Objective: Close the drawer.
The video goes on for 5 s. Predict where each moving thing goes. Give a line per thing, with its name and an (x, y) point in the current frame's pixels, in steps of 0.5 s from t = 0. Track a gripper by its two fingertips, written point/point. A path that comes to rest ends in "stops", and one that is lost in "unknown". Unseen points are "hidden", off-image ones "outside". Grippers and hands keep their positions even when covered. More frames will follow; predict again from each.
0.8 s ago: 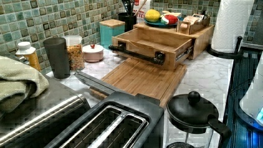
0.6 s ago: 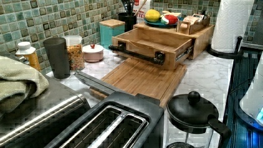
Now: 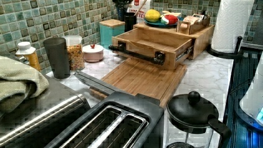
wooden drawer with black handle: (150, 47) (150, 47) (150, 47) (150, 47) (150, 47) (150, 47) (150, 47) (150, 47) (151, 47) (155, 45) (162, 41)
black robot gripper: (122, 19)/(125, 15) (117, 38)/(121, 31) (128, 60)/(132, 51) (137, 77)/(141, 66) (140, 76)/(143, 65) (141, 72)/(144, 63) (138, 70)/(141, 61) (139, 71)/(140, 68) (140, 66)/(141, 64) (145, 60)/(145, 58) (153, 54)/(153, 52)

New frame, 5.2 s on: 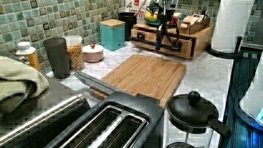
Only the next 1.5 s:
black robot gripper: (157, 51)/(158, 49) (161, 47)/(162, 46) stops

